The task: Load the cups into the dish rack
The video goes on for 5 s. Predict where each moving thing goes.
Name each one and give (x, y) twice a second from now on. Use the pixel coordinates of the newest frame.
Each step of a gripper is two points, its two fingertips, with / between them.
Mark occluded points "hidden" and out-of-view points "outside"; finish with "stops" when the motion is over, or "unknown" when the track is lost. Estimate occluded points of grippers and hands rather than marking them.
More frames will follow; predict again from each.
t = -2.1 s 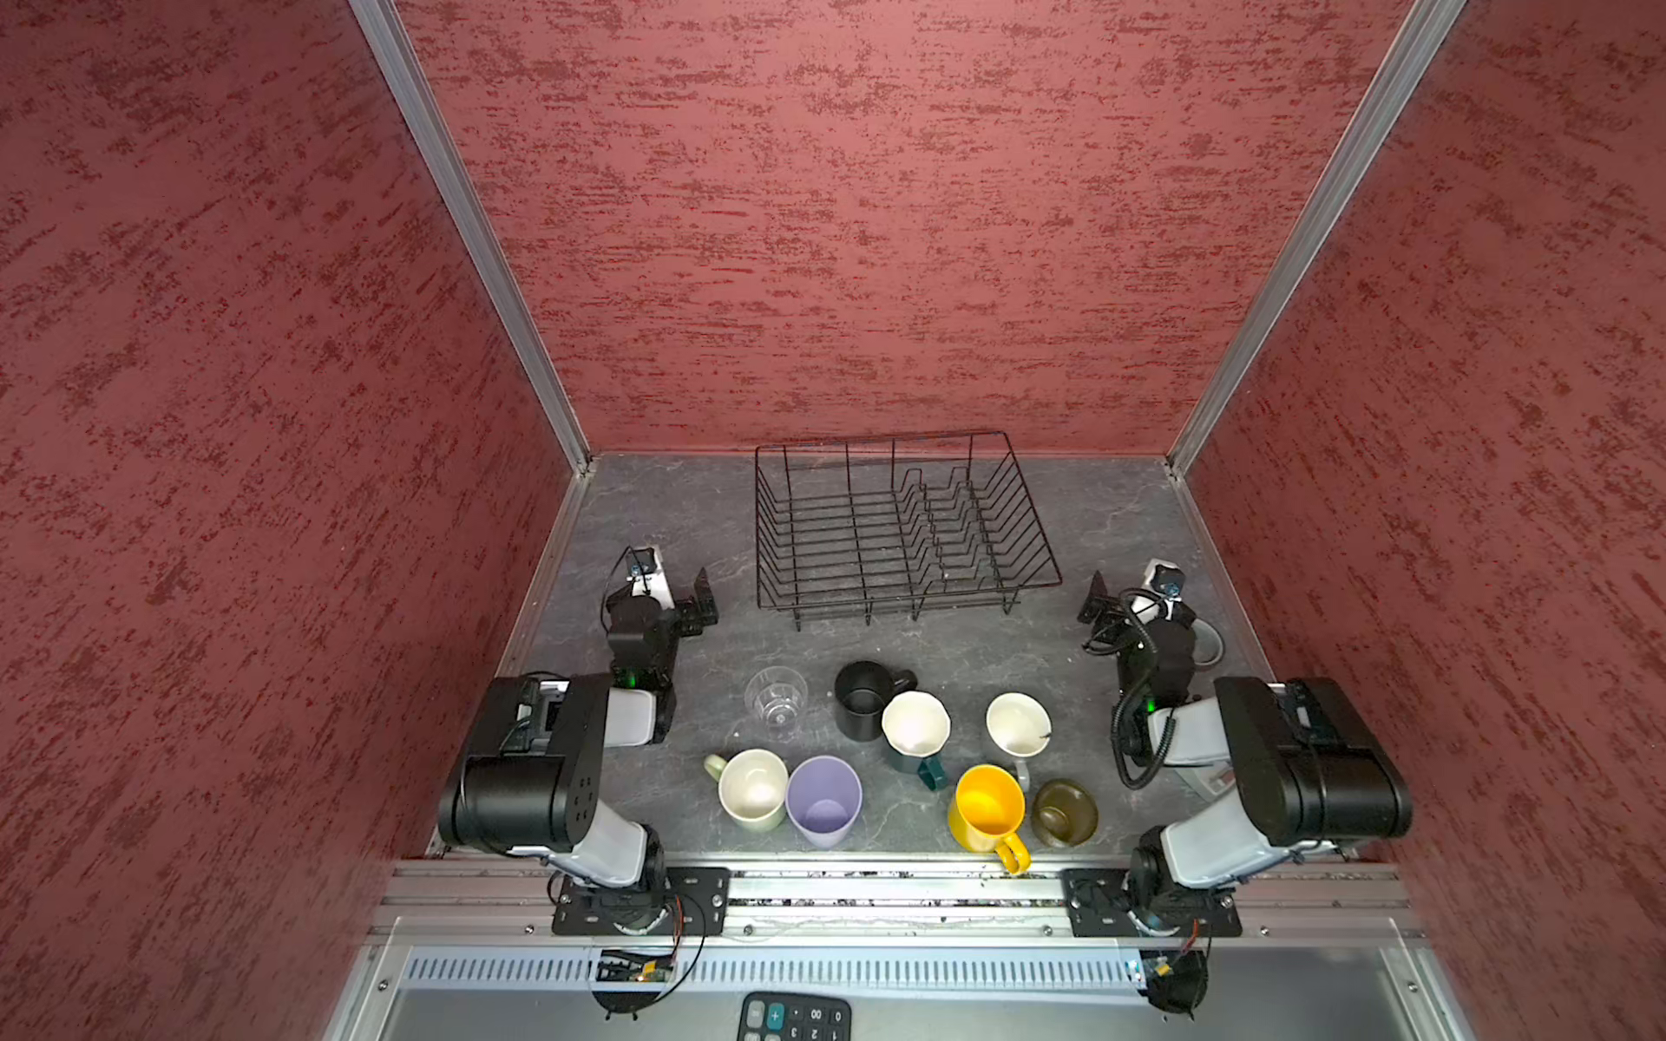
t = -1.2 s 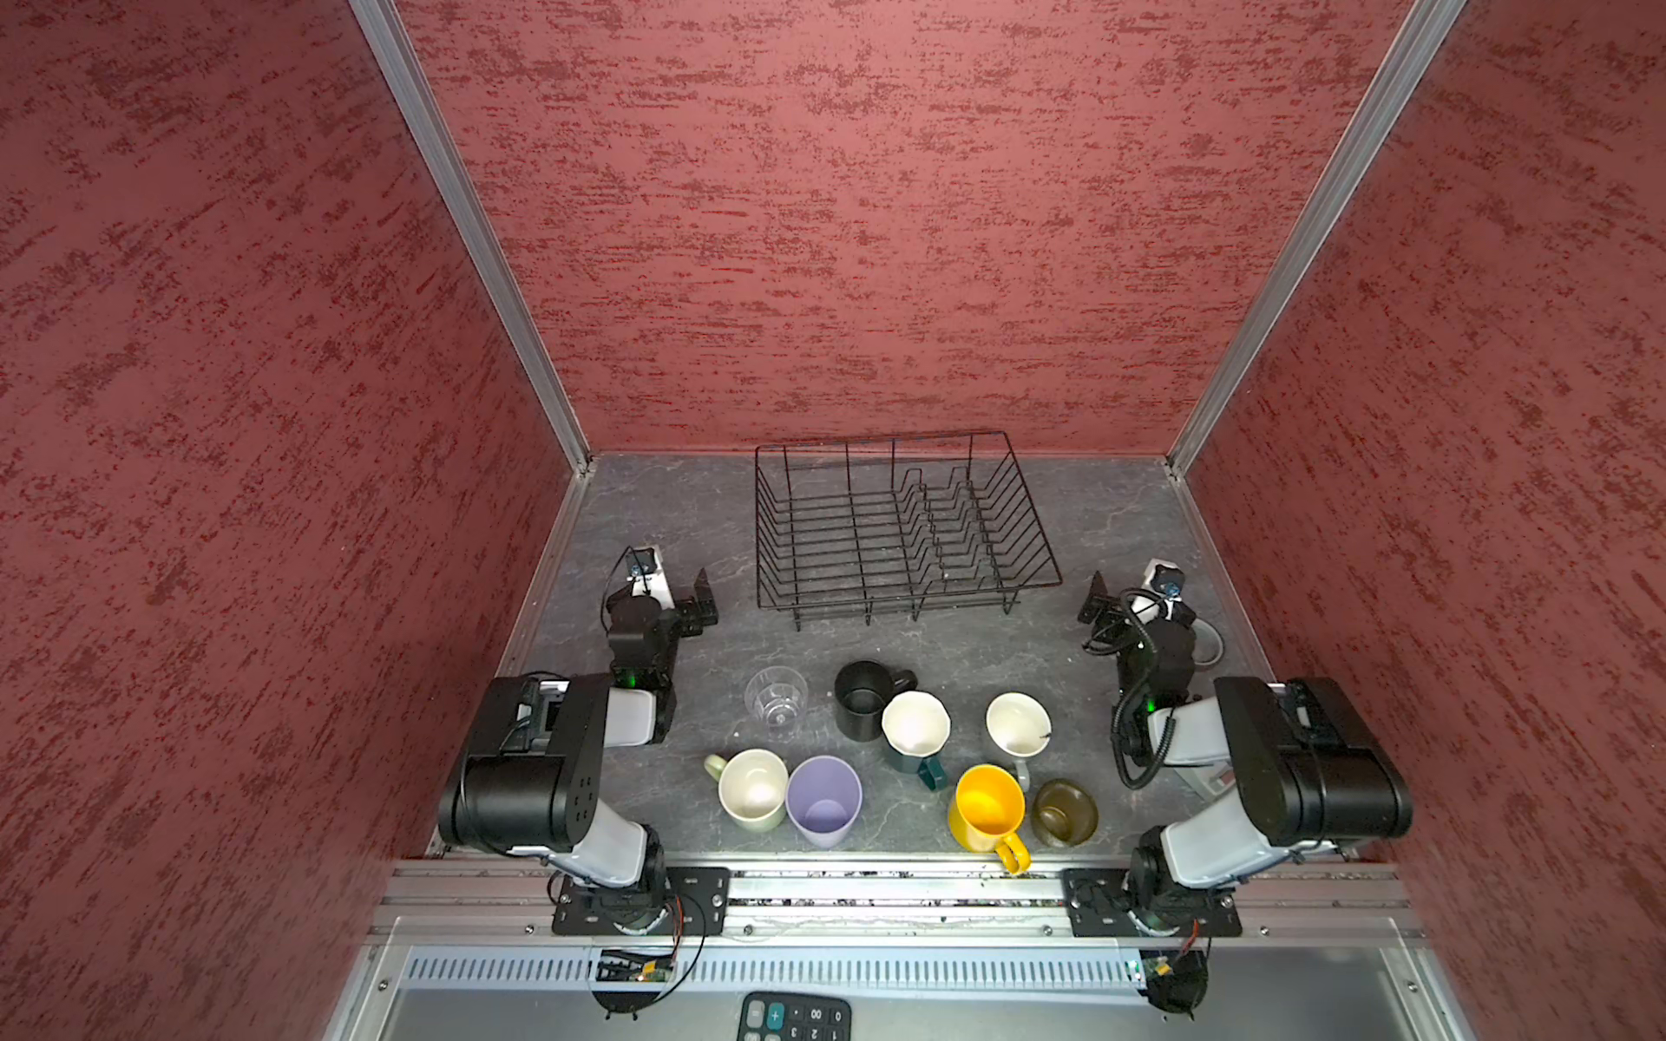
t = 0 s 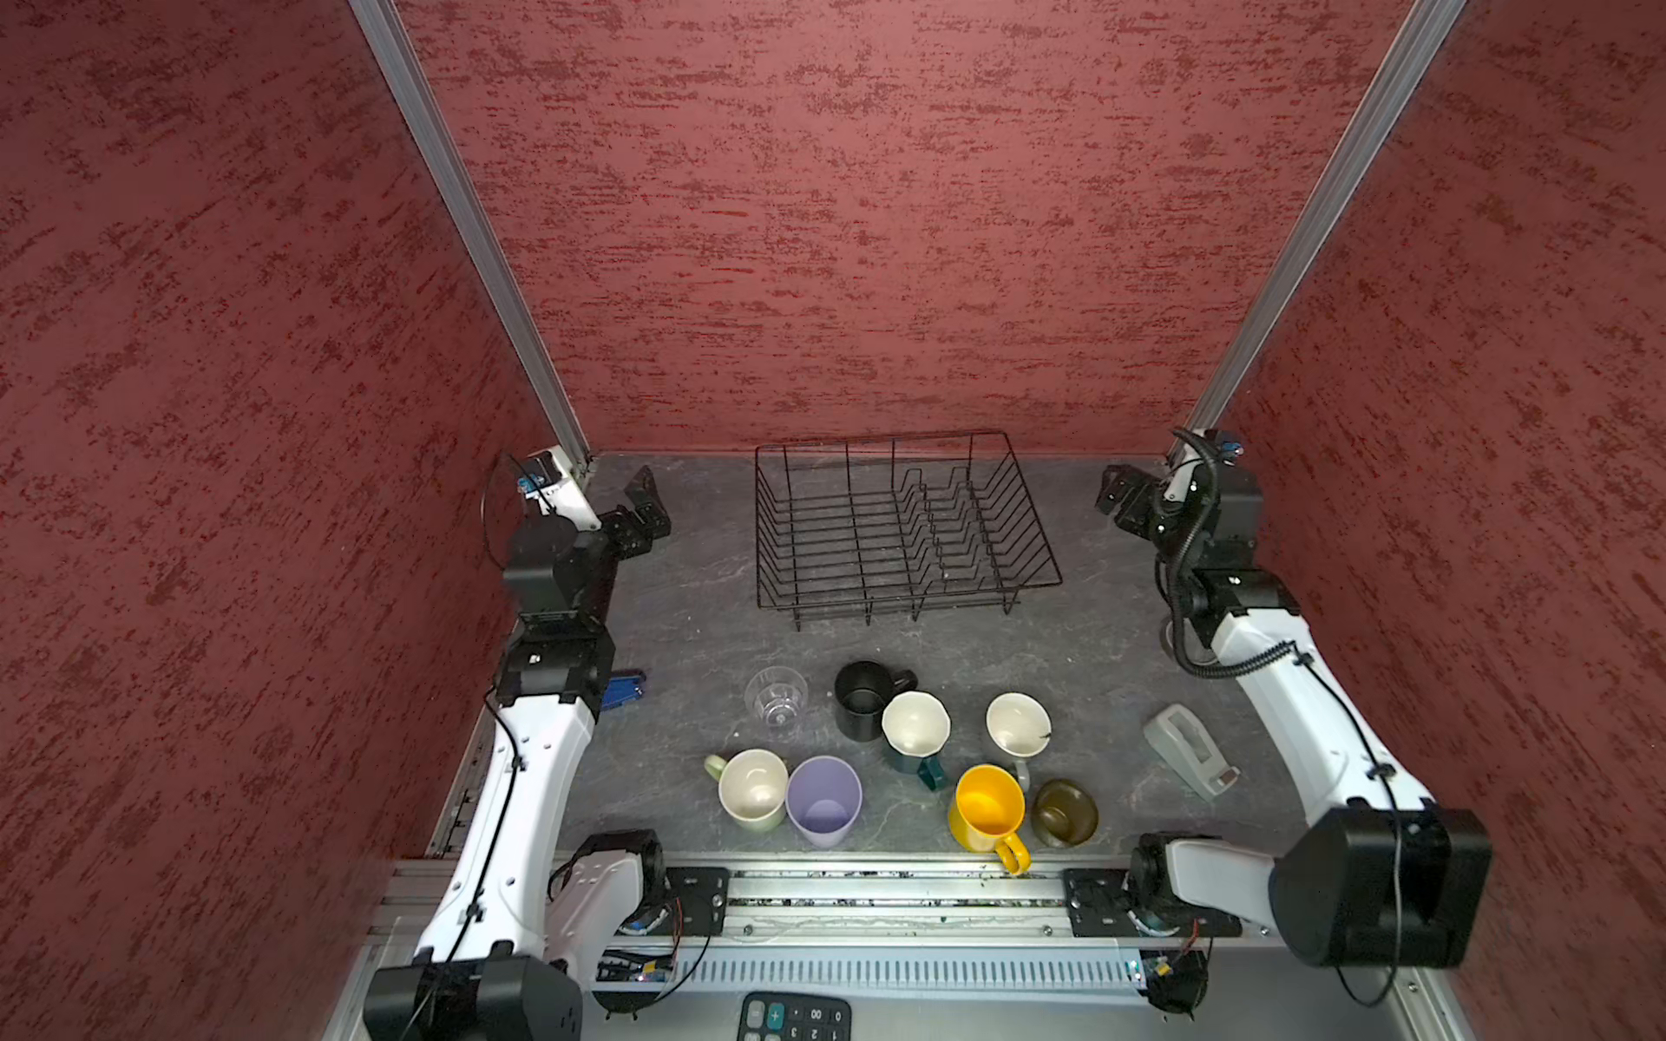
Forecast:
robot's right gripper: (1110, 470)/(1169, 498) (1058, 543)/(1099, 559) (1048, 557)/(1074, 566) (1044, 562)/(1054, 565) (1036, 572)/(1039, 573) (1044, 594)/(1049, 595) (1044, 569)/(1078, 574) (1071, 647)/(1107, 656) (1027, 709)/(1061, 710) (1017, 718)/(1045, 716) (1022, 710)/(1035, 708)

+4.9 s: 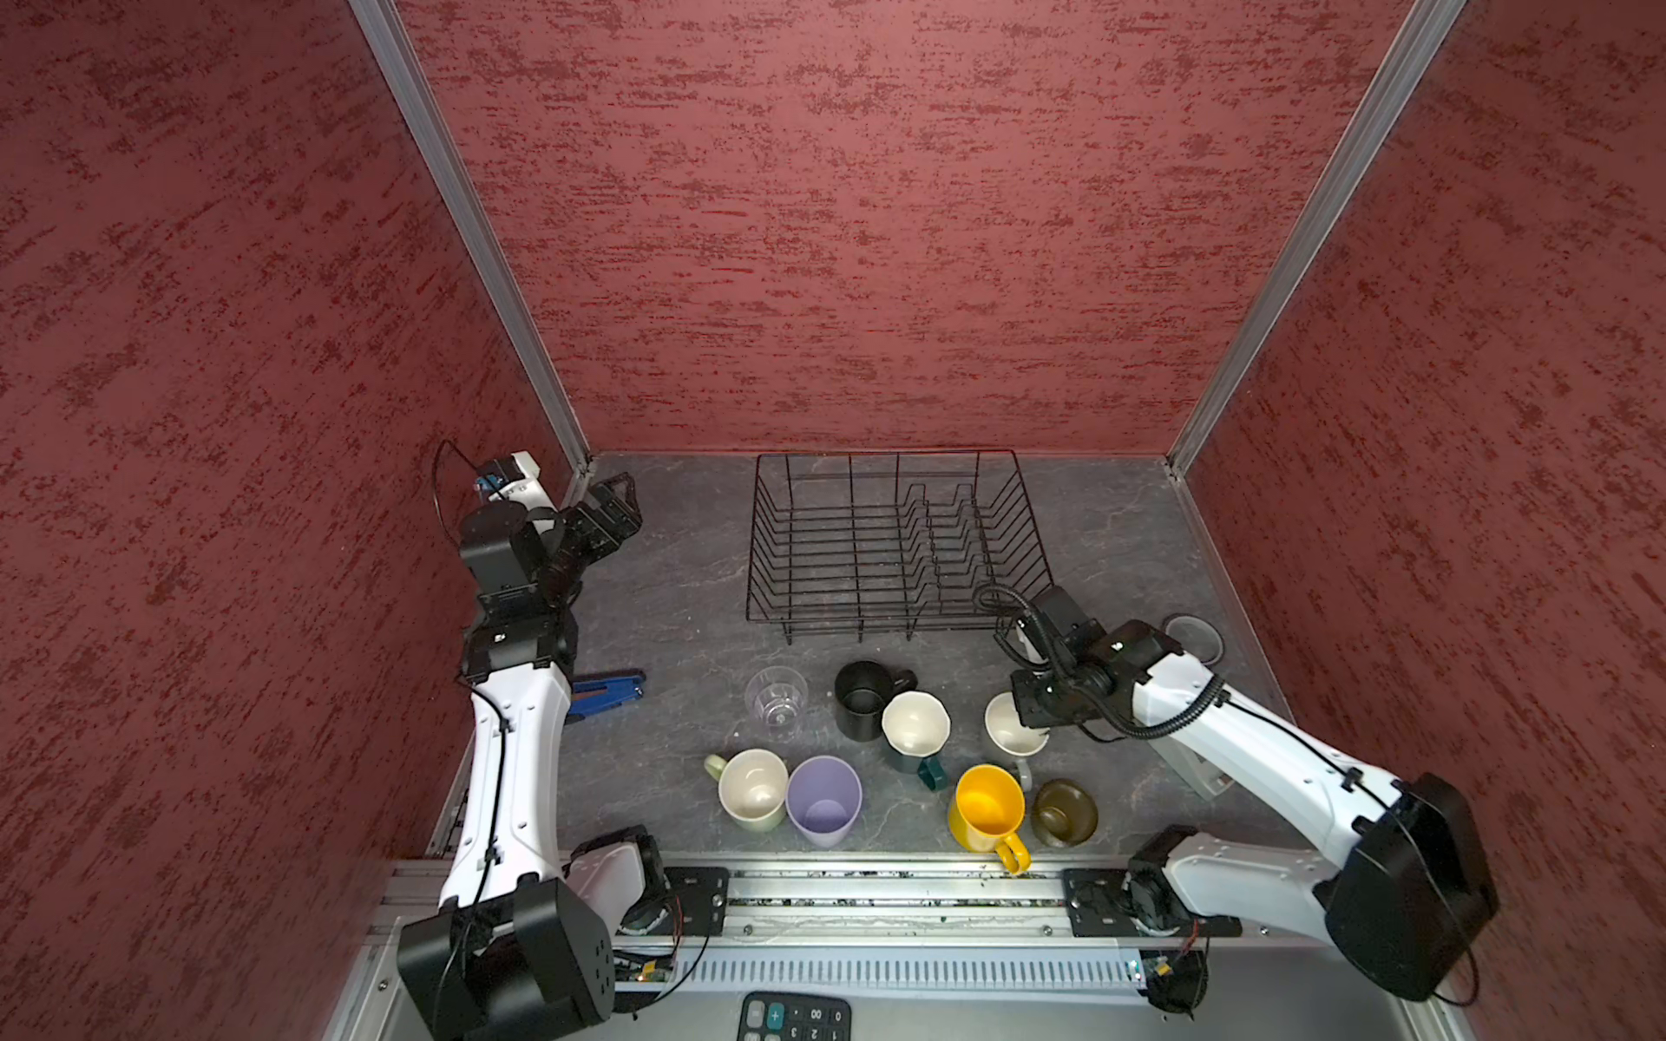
light grey mug: (1015, 729) (1000, 710) (997, 674) (994, 638) (987, 595) (963, 524) (952, 508) (939, 516) (921, 526) (909, 536) (898, 539)
robot's left gripper: (575, 509)/(628, 478) (574, 509)/(628, 478) (574, 509)/(628, 479) (573, 506)/(626, 475) (611, 489)/(666, 477) (767, 500)/(816, 556) (846, 506)/(877, 573) (863, 490)/(891, 560) (883, 481)/(905, 556) (896, 492)/(912, 570) (903, 500)/(915, 579)
robot's right gripper: (1021, 711)/(1037, 709) (1023, 704)/(1027, 704) (1030, 692)/(1034, 692) (1052, 653)/(1057, 652) (1007, 585)/(1012, 584) (990, 512)/(994, 512) (987, 510)/(989, 511) (976, 514)/(977, 516) (955, 530)/(955, 531) (940, 539)/(940, 541) (930, 542)/(930, 543)

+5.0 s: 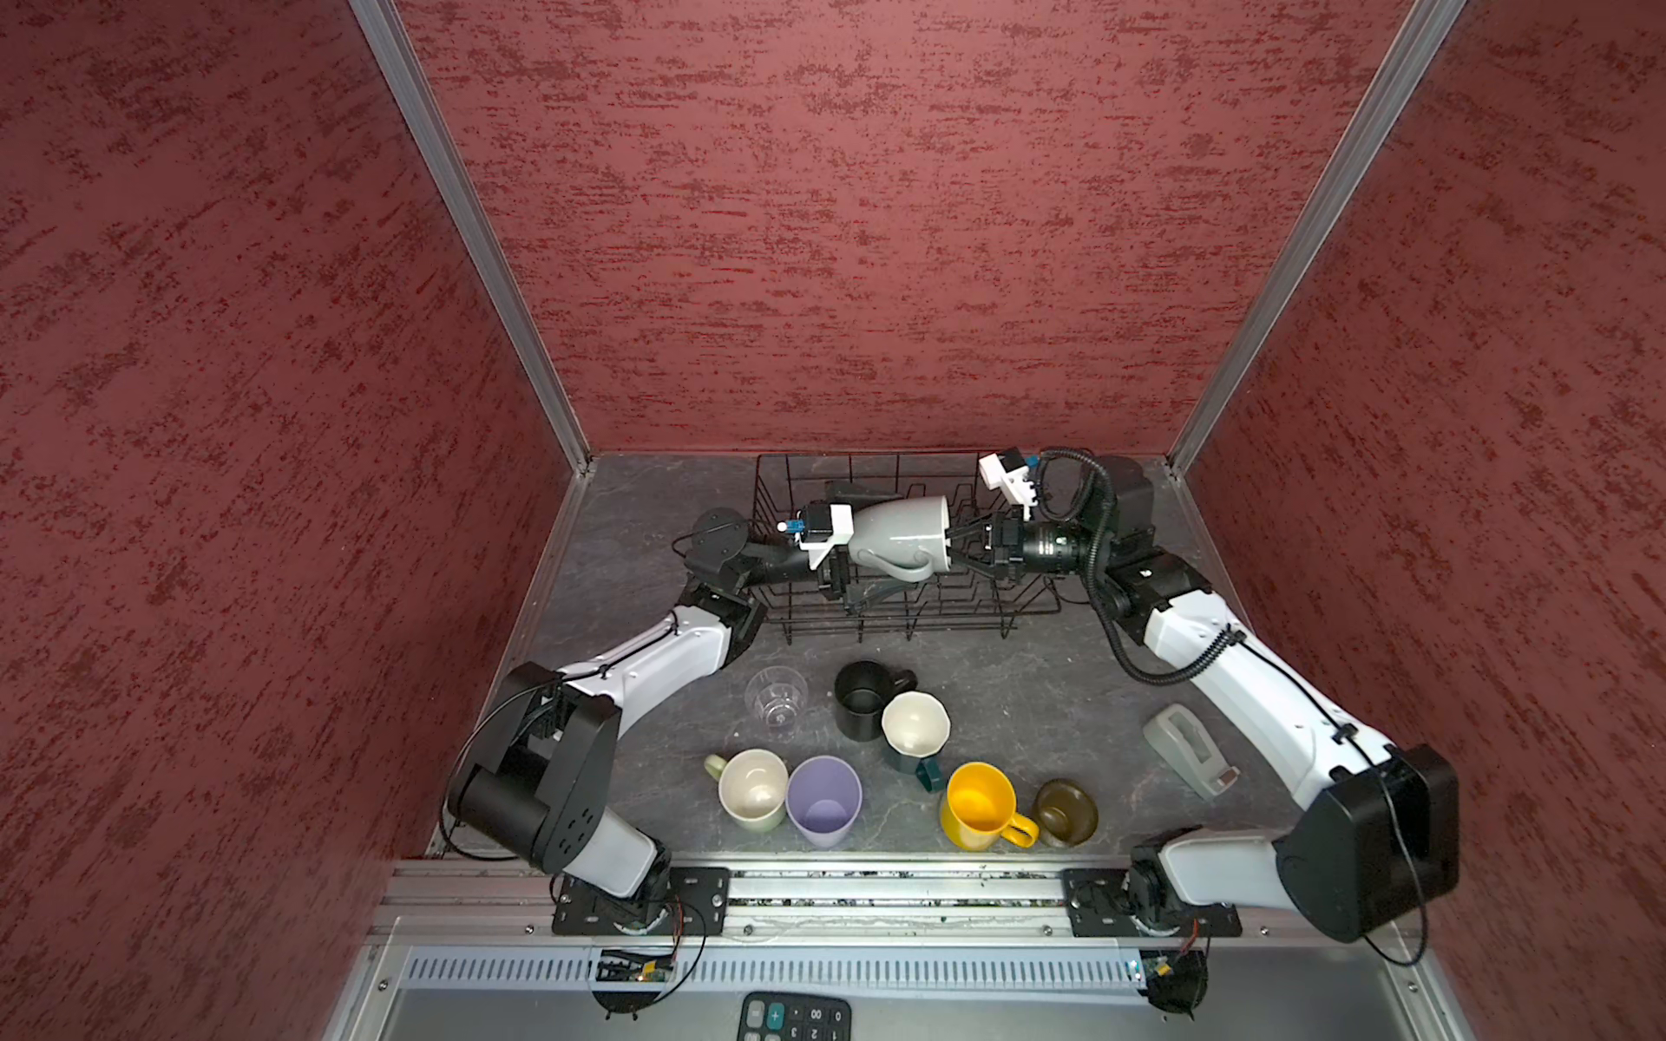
light grey mug: (898, 539) (894, 543) (895, 544) (897, 544) (898, 544) (898, 541) (900, 536) (896, 504) (888, 466) (888, 459) (856, 469)
robot's left gripper: (903, 500)/(915, 579) (909, 504)/(917, 584) (909, 508)/(916, 582) (910, 508)/(916, 584) (910, 509)/(915, 577) (909, 507)/(915, 575) (908, 501)/(918, 567) (897, 483)/(916, 538) (876, 448)/(912, 476) (869, 455)/(909, 470) (830, 474)/(876, 478)
robot's right gripper: (930, 542)/(930, 543) (924, 545)/(924, 546) (921, 551)/(922, 553) (920, 550)/(920, 552) (918, 550)/(918, 552) (918, 549)/(917, 551) (915, 543)/(914, 552) (971, 506)/(976, 528) (1028, 476)/(1065, 503) (1041, 482)/(1086, 507) (1042, 491)/(1090, 512)

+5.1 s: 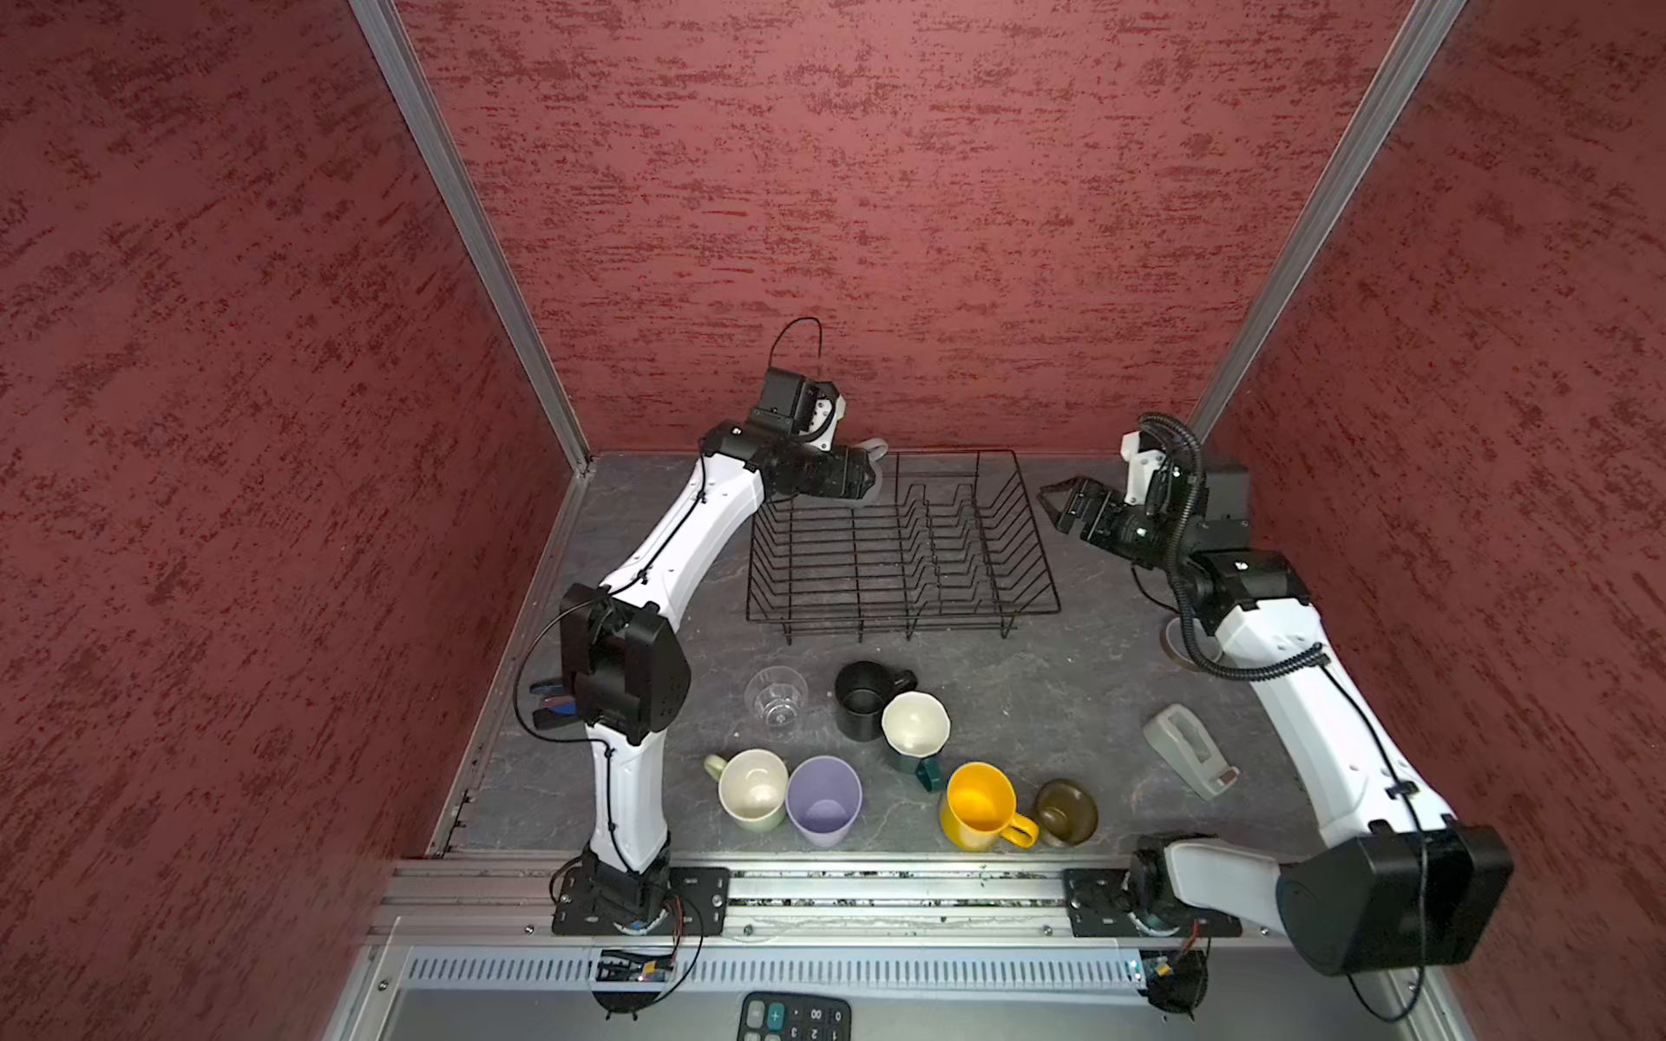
light grey mug: (851, 471) (820, 487) (812, 494) stops
robot's left gripper: (823, 476)/(870, 479) (793, 486)/(841, 490) (781, 498)/(827, 501) (779, 505)/(824, 506) (782, 513)/(826, 515) (781, 514)/(834, 517) (782, 505)/(837, 507) (767, 444)/(828, 437) (731, 431)/(791, 428) (705, 437)/(770, 439) (682, 444)/(750, 446)
robot's right gripper: (1042, 493)/(1090, 514) (1038, 510)/(1085, 531) (1032, 523)/(1077, 545) (1030, 526)/(1073, 549) (1029, 526)/(1072, 550) (1029, 526)/(1072, 550) (1031, 526)/(1073, 548) (994, 571)/(1040, 581) (954, 660)/(993, 654) (935, 706)/(965, 695) (926, 714)/(946, 706)

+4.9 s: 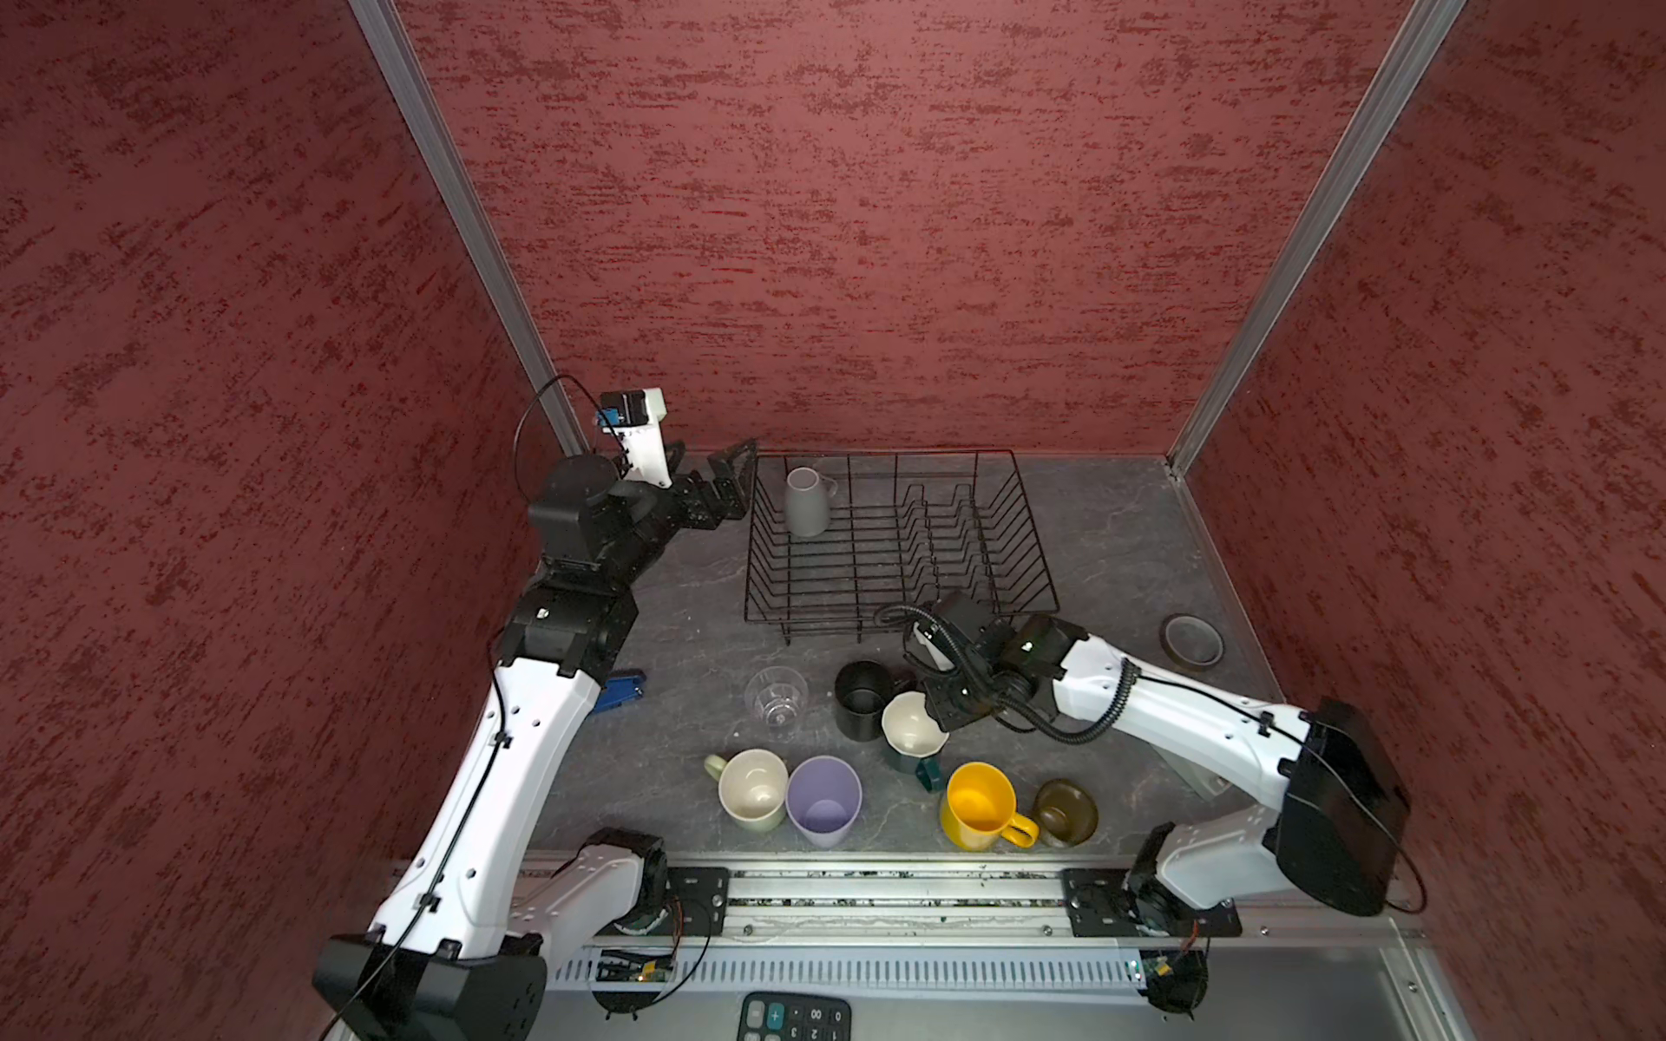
teal mug with white interior: (916, 737) (916, 737) (924, 724) (931, 712) (952, 650) (974, 580) (955, 546) (938, 519) (930, 527) (914, 533) (904, 538)
robot's left gripper: (684, 443)/(752, 445) (671, 448)/(738, 448) (667, 453)/(733, 449) (666, 457)/(729, 452) (667, 455)/(729, 452) (692, 453)/(747, 456) (780, 477)/(815, 505) (850, 499)/(874, 564) (871, 492)/(888, 565) (888, 498)/(902, 571) (898, 503)/(908, 578)
robot's right gripper: (927, 712)/(949, 703) (927, 719)/(936, 714) (937, 710)/(942, 707) (949, 693)/(954, 690) (993, 642)/(998, 640) (1003, 566)/(1009, 566) (985, 514)/(989, 515) (957, 516)/(960, 518) (948, 524)/(950, 526) (932, 532)/(934, 533) (922, 541)/(924, 542)

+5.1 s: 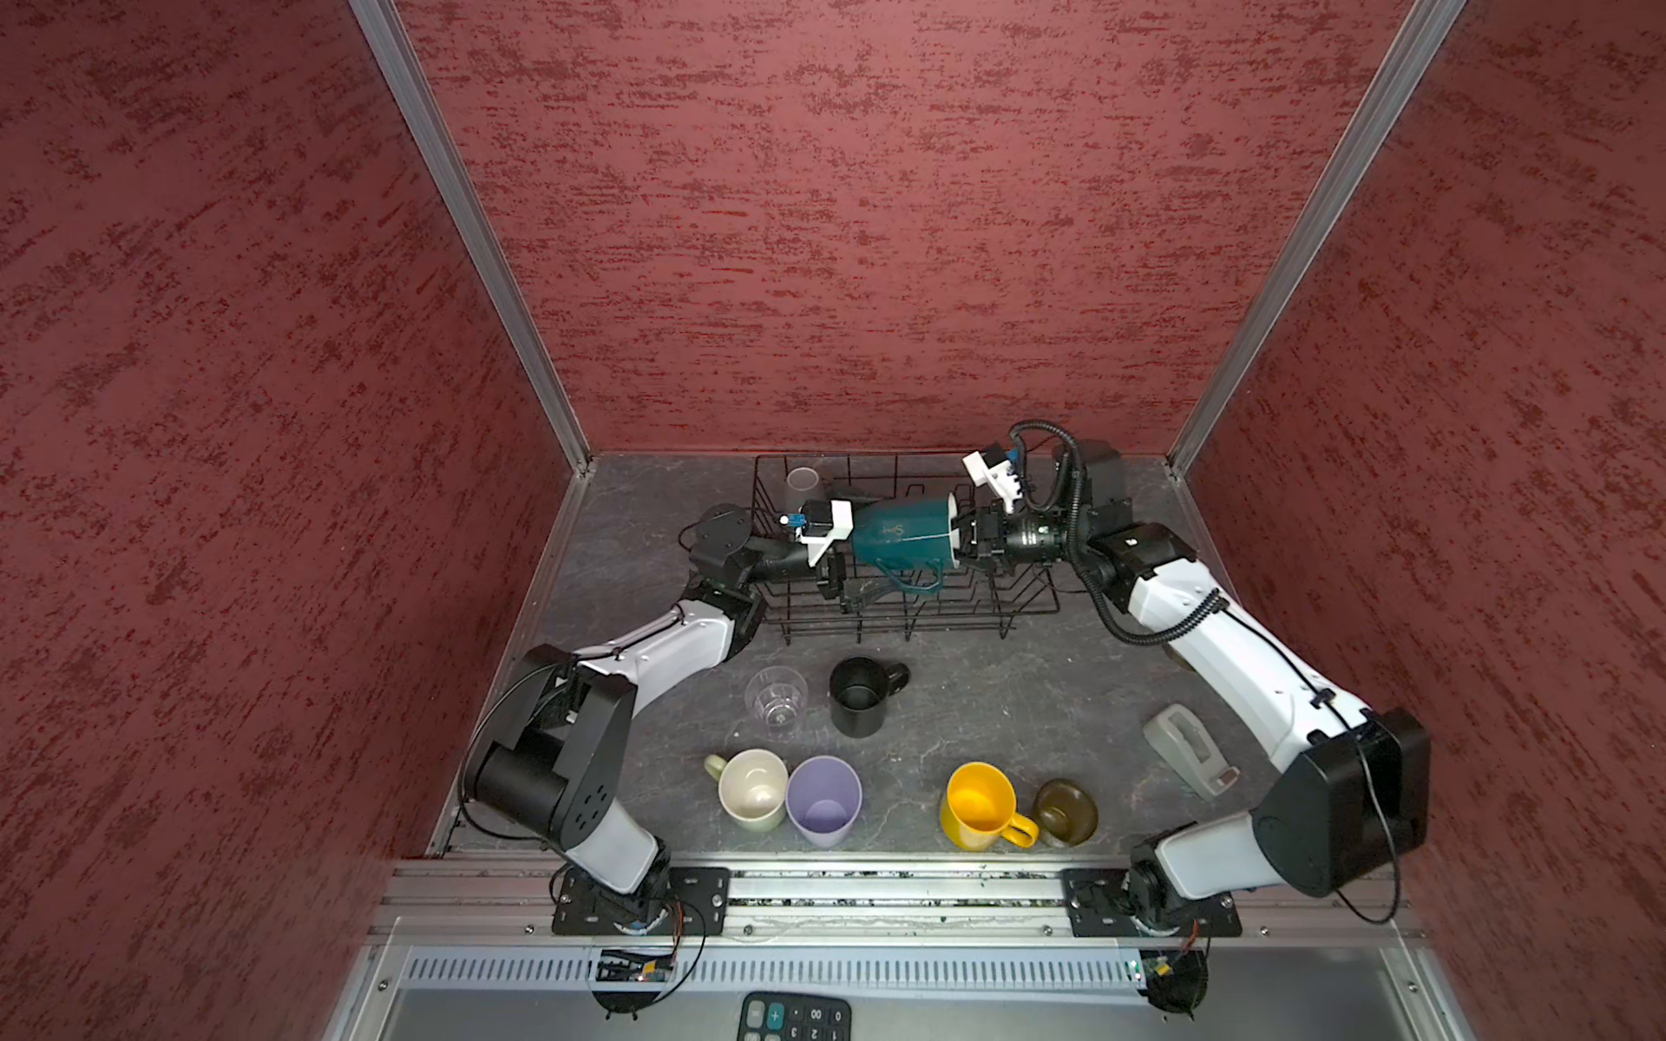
teal mug with white interior: (903, 539) (901, 541) (898, 544) (898, 544) (900, 544) (899, 549) (913, 542) (938, 518) (971, 490) (971, 504) (956, 522)
robot's left gripper: (900, 504)/(910, 579) (905, 506)/(912, 582) (906, 506)/(913, 581) (905, 504)/(913, 579) (906, 506)/(913, 583) (898, 515)/(907, 594) (887, 510)/(901, 589) (872, 498)/(886, 567) (875, 476)/(887, 528) (905, 496)/(902, 539) (910, 507)/(903, 539)
robot's right gripper: (920, 542)/(922, 543) (910, 546)/(911, 548) (905, 549)/(905, 552) (903, 548)/(904, 551) (903, 549)/(903, 552) (907, 552)/(907, 554) (921, 541)/(922, 544) (957, 510)/(958, 513) (986, 483)/(987, 484) (990, 486)/(992, 484) (973, 496)/(975, 492)

